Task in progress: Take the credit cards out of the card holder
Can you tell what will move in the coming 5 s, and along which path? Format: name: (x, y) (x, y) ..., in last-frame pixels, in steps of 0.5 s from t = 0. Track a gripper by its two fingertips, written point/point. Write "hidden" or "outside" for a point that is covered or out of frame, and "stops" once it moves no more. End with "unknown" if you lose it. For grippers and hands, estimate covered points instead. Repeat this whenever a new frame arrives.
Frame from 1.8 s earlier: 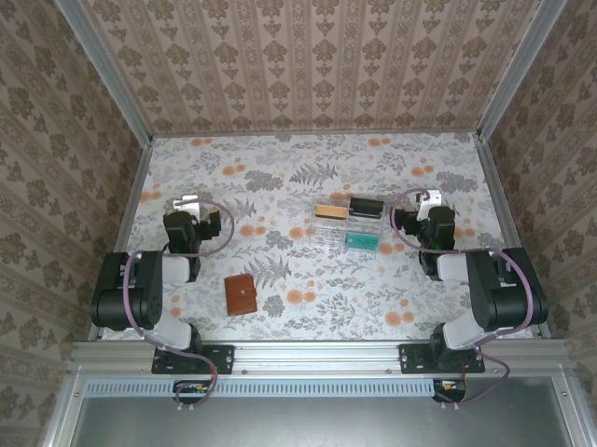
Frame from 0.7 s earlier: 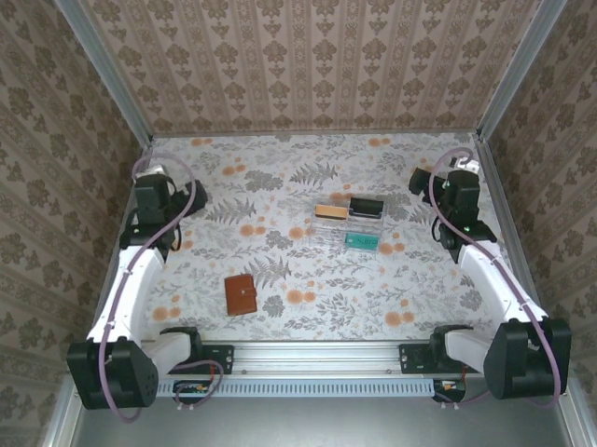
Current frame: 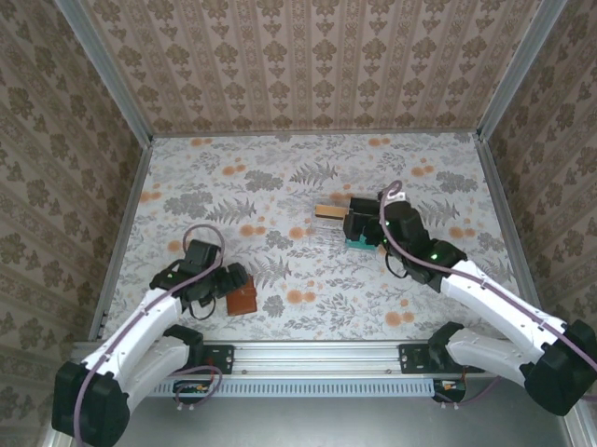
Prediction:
brown leather card holder: (241, 294) (258, 292) (275, 289) (277, 289) (277, 289) (277, 289) (274, 289) (272, 289) (271, 289) (285, 278) (303, 277)
robot's left gripper: (217, 291)/(242, 278) (243, 293)/(264, 280) (262, 288)/(283, 278) (221, 278)/(244, 261) (198, 292)/(225, 273) (196, 293)/(224, 273) (197, 295)/(225, 274) (200, 296)/(227, 276) (227, 290)/(238, 280) (226, 285)/(245, 270) (228, 283)/(247, 268)
robot's right gripper: (350, 217)/(383, 218) (342, 231)/(376, 229) (338, 234)/(373, 230) (299, 259)/(323, 250) (275, 282)/(287, 276) (274, 288)/(284, 282) (272, 291)/(283, 285) (276, 287)/(277, 287) (280, 281)/(280, 281) (283, 258)/(283, 258) (338, 261)/(338, 261)

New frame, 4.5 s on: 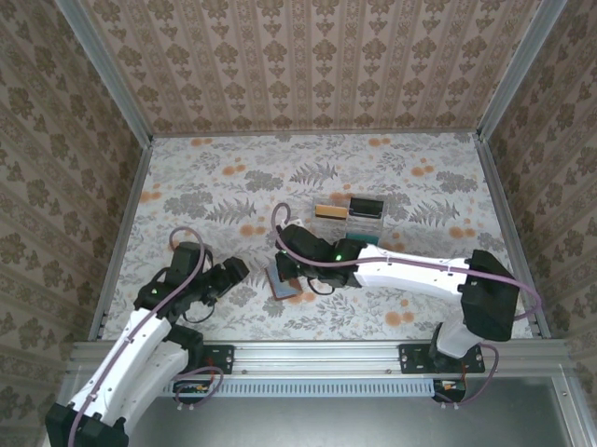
brown leather card holder: (285, 278) (303, 277) stops
robot's left gripper: (226, 287)/(245, 271) (228, 284)/(247, 268) (240, 277)/(259, 266) (262, 276)/(274, 270) (274, 278)/(284, 273) (281, 276)/(291, 271) (294, 270)/(307, 264) (296, 270)/(308, 266) (280, 268)/(293, 265) stops
robot's right gripper: (281, 259)/(281, 259) (333, 261)/(333, 261) (328, 269)/(339, 268) (329, 274)/(331, 274) stops

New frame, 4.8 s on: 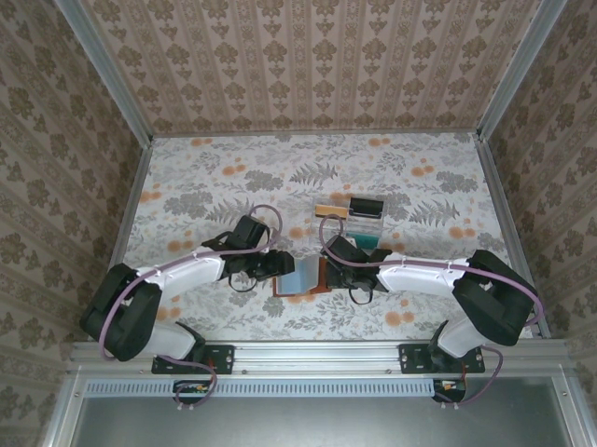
robot's left gripper: (280, 272)/(293, 269) (279, 275)/(292, 272) (285, 274)/(302, 269) (287, 272)/(310, 265) (277, 271)/(295, 267) (278, 276)/(284, 274) stops
robot's right gripper: (333, 275)/(333, 275) (333, 275)/(333, 275) (333, 275)/(333, 275) (333, 277)/(338, 277) (329, 262)/(339, 263) (303, 267)/(310, 267) (304, 272)/(309, 273) (303, 273)/(306, 274) (311, 273)/(312, 273) (307, 273)/(311, 275) (314, 272)/(315, 272)

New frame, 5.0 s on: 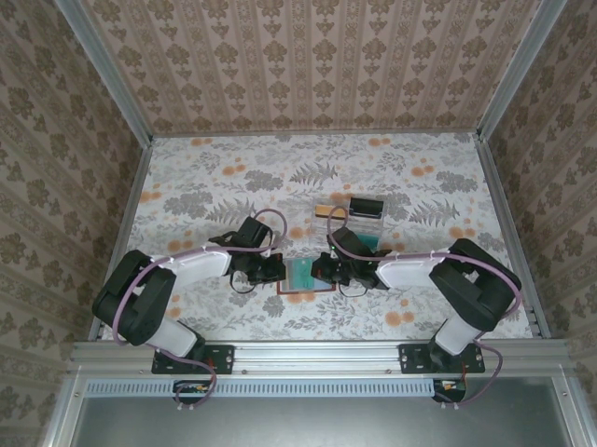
teal credit card: (303, 274) (318, 259) (333, 245) (341, 234) hidden (356, 239) (358, 240) (359, 241) (360, 241) (361, 241) hidden
robot's left gripper: (283, 278)/(283, 278) (283, 278)/(283, 278) (267, 264)/(289, 259) (256, 246)/(281, 236) (255, 242)/(280, 233) (254, 241)/(278, 232) (252, 240)/(277, 231) (252, 239)/(276, 230) (252, 239)/(276, 229) (252, 239)/(276, 230) (266, 243)/(276, 238)
robot's right gripper: (313, 272)/(313, 272) (335, 270)/(335, 270) (336, 247)/(337, 247) (349, 235)/(349, 234) (357, 243)/(357, 242) (362, 239)/(362, 239) (362, 240)/(362, 239) (363, 241)/(363, 239) (362, 241)/(364, 234) (364, 236)/(368, 227) (342, 239)/(347, 235)

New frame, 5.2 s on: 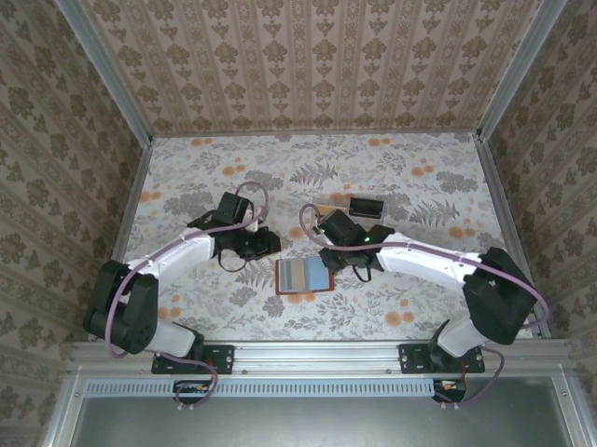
robot's left gripper: (277, 251)/(281, 249) (281, 267)/(282, 267) (279, 272)/(284, 270) (276, 271)/(284, 269) (274, 270)/(282, 268) (277, 271)/(288, 268) (275, 269)/(292, 265) (275, 269)/(290, 265) (278, 270)/(296, 264) (280, 269)/(302, 262) (278, 267)/(300, 260)
robot's right gripper: (328, 255)/(332, 254) (331, 276)/(334, 275) (325, 275)/(328, 274) (325, 275)/(328, 274) (325, 275)/(328, 274) (325, 275)/(328, 275) (325, 275)/(328, 275) (324, 275)/(327, 274) (324, 275)/(327, 274) (324, 275)/(327, 274) (329, 270)/(338, 268)

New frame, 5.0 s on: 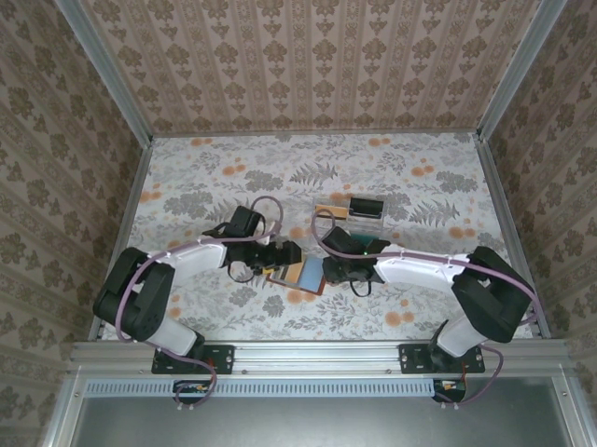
gold card with black stripe: (292, 268) (291, 267) (294, 269) (296, 270) (299, 271) (301, 271) (301, 271) (314, 272) (325, 260) (327, 249) hidden
robot's left gripper: (279, 267)/(301, 261) (271, 263)/(277, 260) (277, 272)/(280, 271) (278, 273)/(281, 272) (278, 273)/(280, 272) (279, 273)/(279, 272) (279, 273)/(279, 273) (279, 272)/(279, 272) (278, 272)/(279, 272) (264, 260)/(283, 252) (251, 250)/(274, 238)
robot's right gripper: (329, 270)/(338, 269) (307, 262)/(314, 263) (304, 269)/(308, 271) (304, 269)/(307, 271) (305, 270)/(306, 270) (311, 270)/(313, 271) (306, 270)/(307, 270) (322, 270)/(323, 270) (336, 270)/(336, 270) (330, 225)/(330, 225) (329, 202)/(329, 201)

